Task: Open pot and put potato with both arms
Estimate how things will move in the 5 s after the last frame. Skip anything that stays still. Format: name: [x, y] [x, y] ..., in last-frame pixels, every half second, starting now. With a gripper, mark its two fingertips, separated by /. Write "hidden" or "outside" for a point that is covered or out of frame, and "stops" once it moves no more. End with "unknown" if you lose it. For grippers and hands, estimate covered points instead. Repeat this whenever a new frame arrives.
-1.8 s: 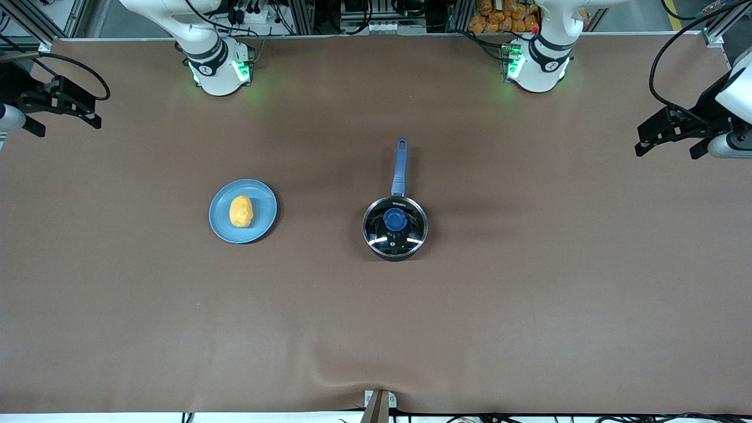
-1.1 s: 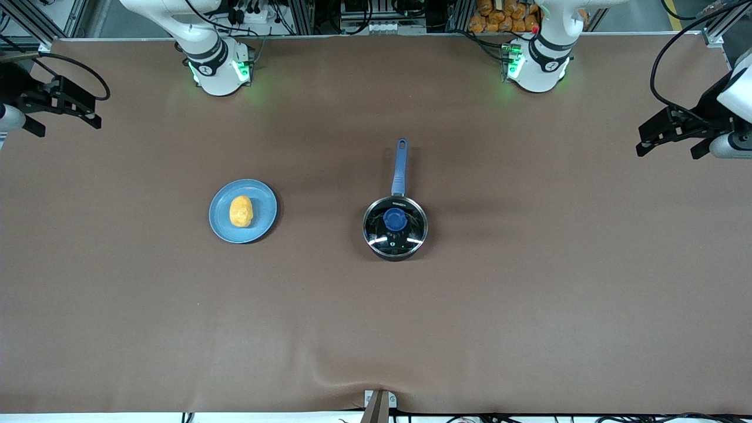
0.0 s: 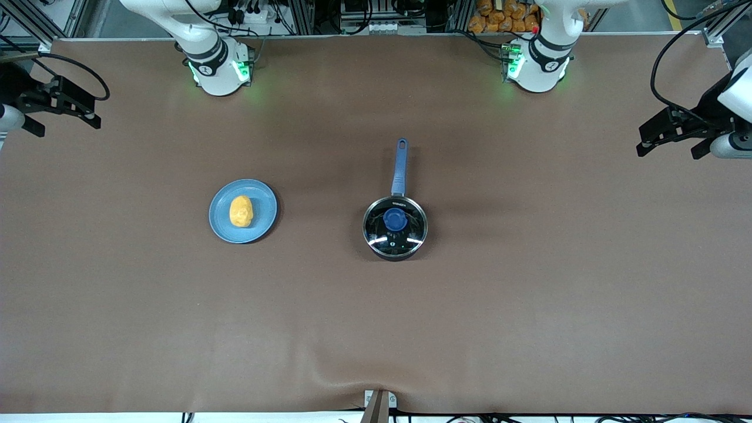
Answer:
robot's left gripper: [640, 153]/[691, 155] [640, 153]/[690, 155] [622, 182]/[668, 184] [576, 207]/[619, 209] [496, 212]/[536, 209] [436, 218]/[474, 213] [399, 222]/[434, 214] [383, 226]/[416, 218] [377, 224]/[410, 216] stops

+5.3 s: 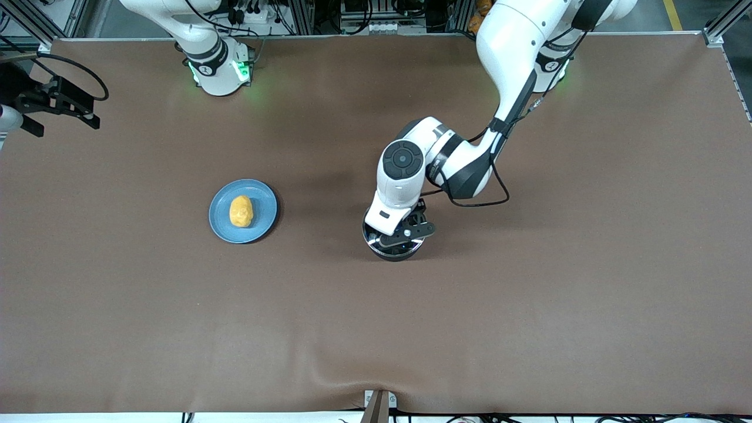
glass pot lid with blue knob: [395, 227] [402, 229] [458, 211] [537, 201] [579, 204] [568, 226] [551, 246] [542, 255] [537, 258] stops
yellow potato: [241, 211] [241, 211] [241, 211] [241, 211] [241, 211] [241, 211] [241, 211] [241, 211] [241, 211] [255, 216] [301, 225]
robot's left gripper: [384, 225]/[404, 220] [392, 228]/[413, 222] [448, 210]/[472, 202] [545, 191]/[571, 186] [572, 197]/[597, 194] [564, 227]/[586, 223] [545, 247]/[566, 244] [537, 256]/[556, 253] [532, 256]/[551, 253] [529, 259]/[560, 255] [549, 244]/[584, 239]
robot's right gripper: [45, 132]/[96, 124] [46, 132]/[97, 125] [67, 160]/[114, 154] [114, 199]/[152, 196] [164, 217]/[197, 216] [196, 219]/[227, 216] [211, 217]/[241, 213] [223, 215]/[249, 212] [228, 214]/[247, 212] [234, 219]/[253, 217] [292, 228]/[313, 225]

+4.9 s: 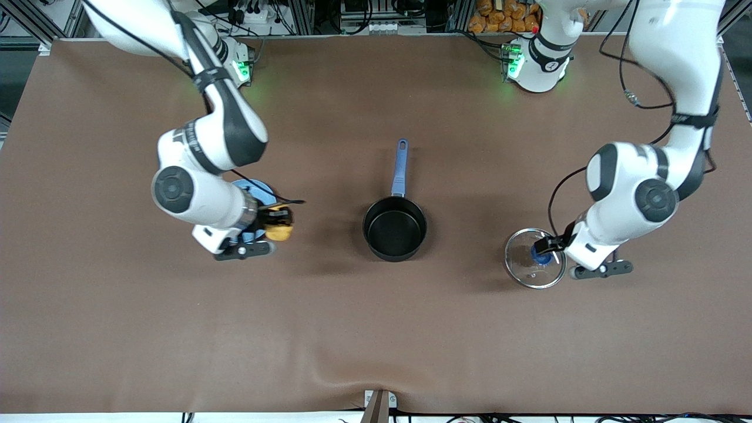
yellow potato: [278, 223] [358, 228] [392, 223] [397, 224] stops
robot's left gripper: [541, 252]/[574, 247] [573, 211]/[612, 208] [613, 163]/[659, 160] [630, 156]/[678, 153] stops
robot's right gripper: [268, 226]/[289, 223] [345, 231]/[366, 228] [380, 227]/[401, 224] [387, 224]/[406, 221] [388, 226]/[407, 223] [389, 227]/[408, 224] [385, 228]/[414, 223] [380, 226]/[414, 221] [309, 241]/[352, 237] [200, 210]/[247, 210] [82, 178]/[135, 171]

